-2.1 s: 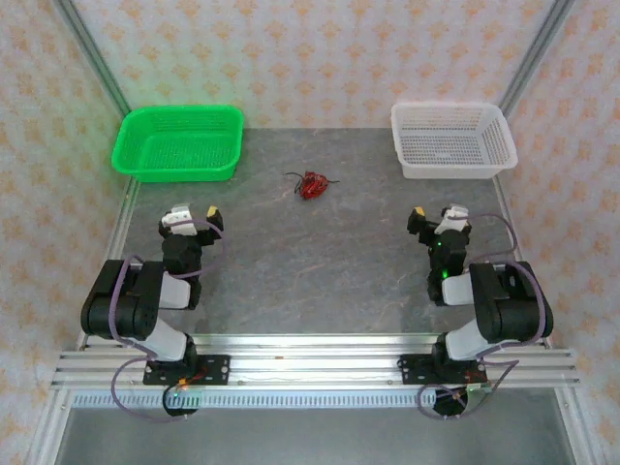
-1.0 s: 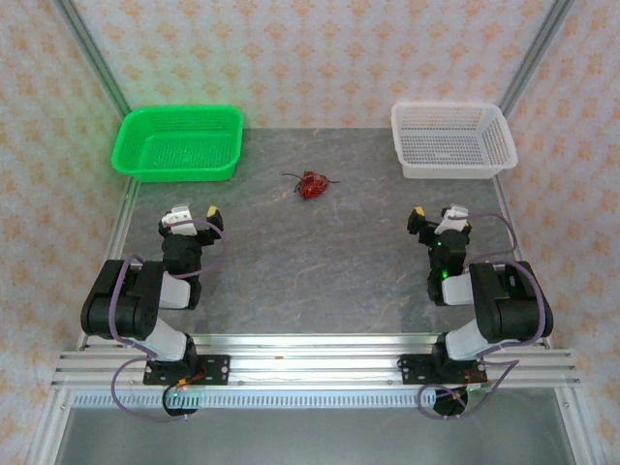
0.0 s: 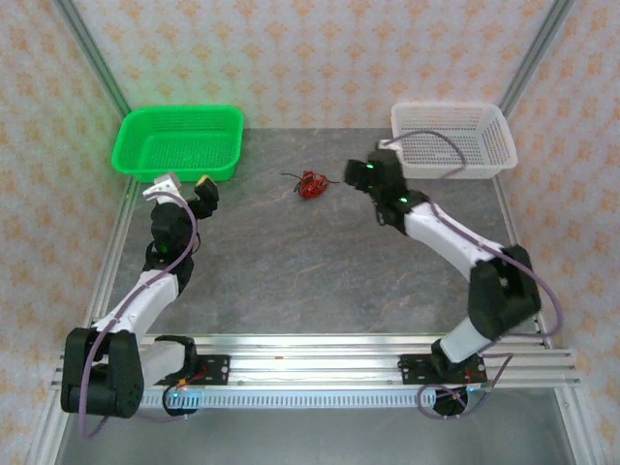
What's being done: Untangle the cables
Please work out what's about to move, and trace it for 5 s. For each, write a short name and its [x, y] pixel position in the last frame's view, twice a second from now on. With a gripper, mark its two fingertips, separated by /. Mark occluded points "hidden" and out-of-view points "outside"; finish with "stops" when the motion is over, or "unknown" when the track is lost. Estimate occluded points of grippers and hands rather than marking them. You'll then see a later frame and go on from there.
red and black cable bundle: [312, 184] [312, 184] [312, 184] hidden [318, 228] [317, 238] [316, 249] [316, 260] [315, 258] stops
robot's left gripper: [177, 188]/[204, 178] [197, 205]/[220, 193] [197, 215]/[220, 203] [198, 219]/[221, 207] [210, 228]/[232, 218] [251, 250]/[270, 245] [292, 250]/[304, 247] [301, 245]/[313, 242] [306, 240]/[315, 238] [292, 242]/[305, 240] [295, 250]/[307, 249]
robot's right gripper: [356, 166]/[383, 172] [298, 187]/[322, 193] [296, 180]/[319, 184] [318, 180]/[320, 180] [319, 224]/[323, 223] [313, 251]/[316, 251] stops

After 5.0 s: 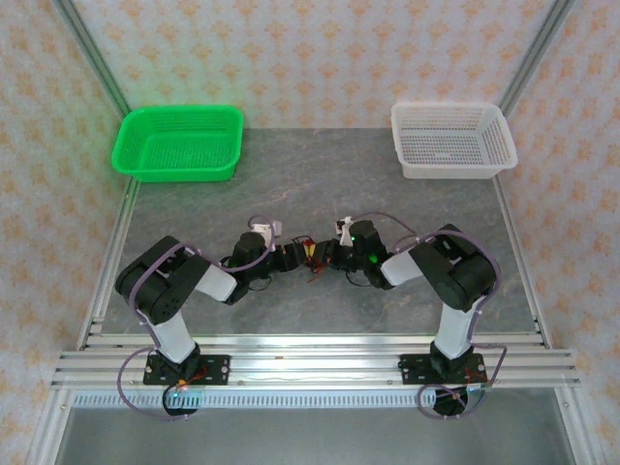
red and black cable bundle: [312, 256] [314, 256] [314, 255] [312, 251] [312, 238] [313, 238] [318, 232] [326, 220] [346, 219] [337, 223] [347, 228]
robot's left gripper: [295, 250]/[307, 249] [303, 247]/[309, 246] [306, 243]/[306, 243] [304, 237]/[304, 237] [302, 222]/[302, 222] [304, 223]/[304, 223] [310, 215]/[310, 215] [302, 210]/[302, 210] [280, 226]/[295, 221] [322, 233]/[338, 228] [330, 229]/[346, 221]
robot's right gripper: [312, 252]/[314, 253] [312, 252]/[314, 253] [310, 248]/[318, 252] [319, 239]/[336, 245] [327, 259]/[338, 260] [324, 254]/[333, 250] [322, 246]/[322, 246] [348, 223]/[348, 223] [364, 233]/[364, 233] [354, 237]/[354, 237] [353, 241]/[353, 241]

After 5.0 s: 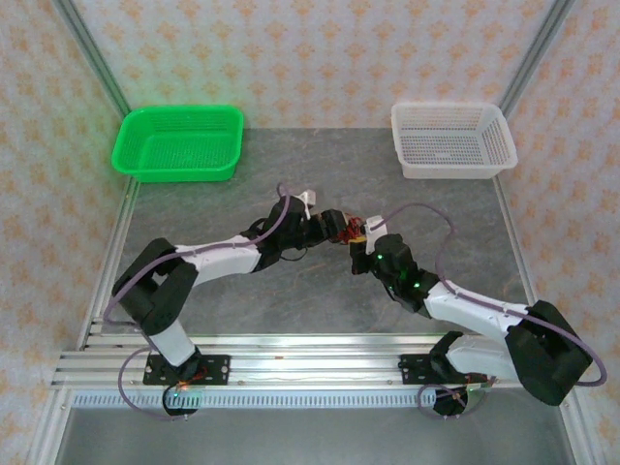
red and black cable bundle: [347, 228] [347, 227] [338, 230] [321, 230] [310, 226] [305, 226] [306, 232] [306, 233] [301, 233] [295, 232] [289, 229]
robot's left gripper: [330, 229]/[346, 220] [343, 224]/[347, 222] [327, 223]/[327, 223] [308, 221]/[308, 221] [300, 220]/[301, 220] [288, 215]/[288, 215] [299, 219]/[300, 219] [299, 219]/[299, 219] [294, 219]/[295, 219] [292, 217]/[293, 217] [299, 215]/[299, 215]
robot's right gripper: [353, 241]/[353, 241] [354, 239]/[354, 239] [365, 239]/[365, 239] [347, 237]/[348, 237] [330, 238]/[331, 237] [326, 220]/[340, 217] [315, 211]/[328, 205] [307, 224]/[319, 218] [301, 230]/[312, 229] [296, 238]/[305, 238] [294, 241]/[295, 241]

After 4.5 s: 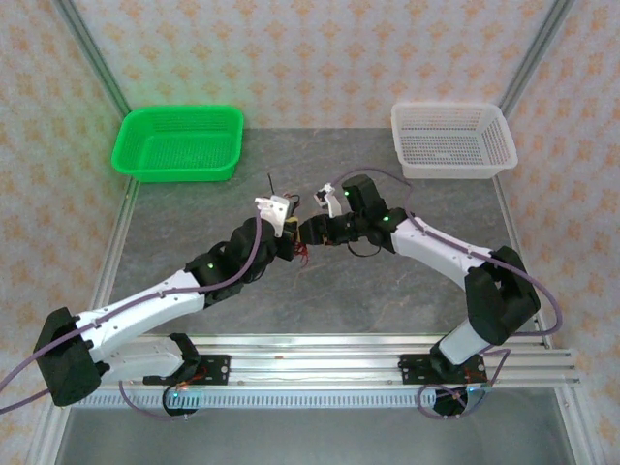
red and black cable bundle: [295, 232] [289, 229] [282, 225] [283, 225] [303, 209] [323, 198] [323, 207] [325, 208] [327, 209] [315, 219] [307, 212]
robot's left gripper: [292, 218]/[293, 218] [299, 215]/[299, 215] [268, 216]/[268, 216] [248, 223]/[254, 221] [235, 209]/[270, 202] [229, 199]/[266, 195] [294, 192]/[324, 213] [310, 206]/[325, 221] [312, 215]/[315, 217] [294, 219]/[297, 221] [285, 215]/[289, 217]
robot's right gripper: [296, 238]/[305, 238] [294, 241]/[295, 241] [305, 231]/[306, 231] [305, 230]/[306, 230] [325, 215]/[326, 215] [347, 198]/[348, 198] [341, 204]/[342, 203] [337, 206]/[338, 205] [338, 205]/[339, 205] [327, 219]/[328, 220] [332, 200]/[350, 203]

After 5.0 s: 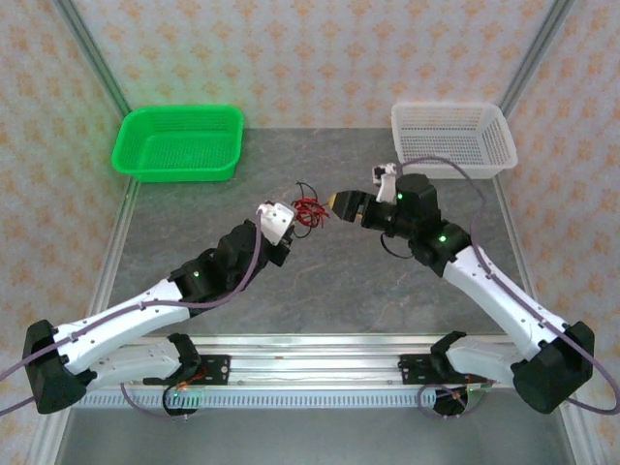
red and black cable bundle: [307, 212] [312, 221] [317, 230] [311, 232] [306, 230] [301, 222] [305, 197] [311, 195] [312, 194] [305, 191] [305, 193]
robot's left gripper: [285, 215]/[289, 217] [290, 223]/[292, 225] [297, 224]/[299, 227] [294, 224]/[297, 227] [284, 222]/[287, 225] [281, 217]/[284, 220] [276, 185]/[280, 186] [289, 191]/[293, 191] [289, 190]/[293, 190] [288, 190]/[292, 190] [268, 179]/[272, 179]
robot's right gripper: [333, 200]/[350, 204] [325, 204]/[339, 199] [313, 220]/[328, 211] [314, 221]/[315, 220] [312, 220]/[313, 220] [312, 221]/[314, 221] [342, 211]/[360, 203] [313, 202]/[342, 190] [313, 198]/[339, 195] [324, 187]/[324, 187] [325, 187]/[325, 187]

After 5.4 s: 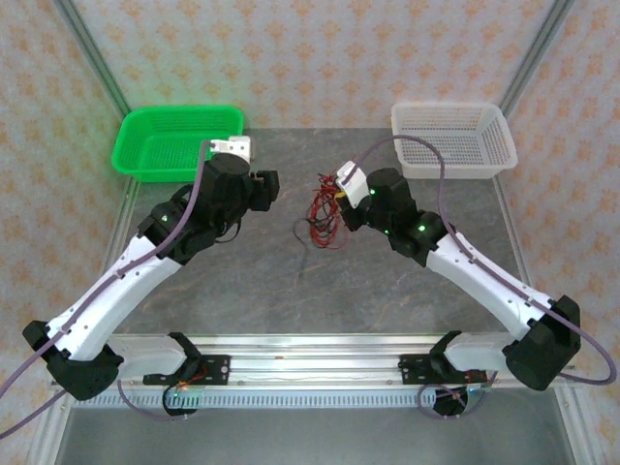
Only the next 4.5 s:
red and black cable bundle: [325, 210] [325, 201] [328, 194] [330, 190] [335, 187] [339, 188] [330, 187] [318, 186] [309, 186] [307, 185]
robot's left gripper: [249, 173]/[270, 173] [263, 206]/[297, 211] [281, 214]/[312, 220] [288, 211]/[317, 217] [307, 200]/[333, 207] [323, 189]/[324, 190] [315, 186]/[316, 186] [299, 181]/[301, 181] [289, 178]/[290, 178] [288, 178]/[289, 178]
robot's right gripper: [340, 193]/[340, 193] [349, 189]/[349, 189] [354, 191]/[354, 191] [356, 189]/[356, 189] [356, 191]/[356, 191] [359, 195]/[359, 195] [371, 197]/[371, 197] [349, 201]/[372, 208] [329, 202]/[348, 207] [327, 197]/[344, 200]

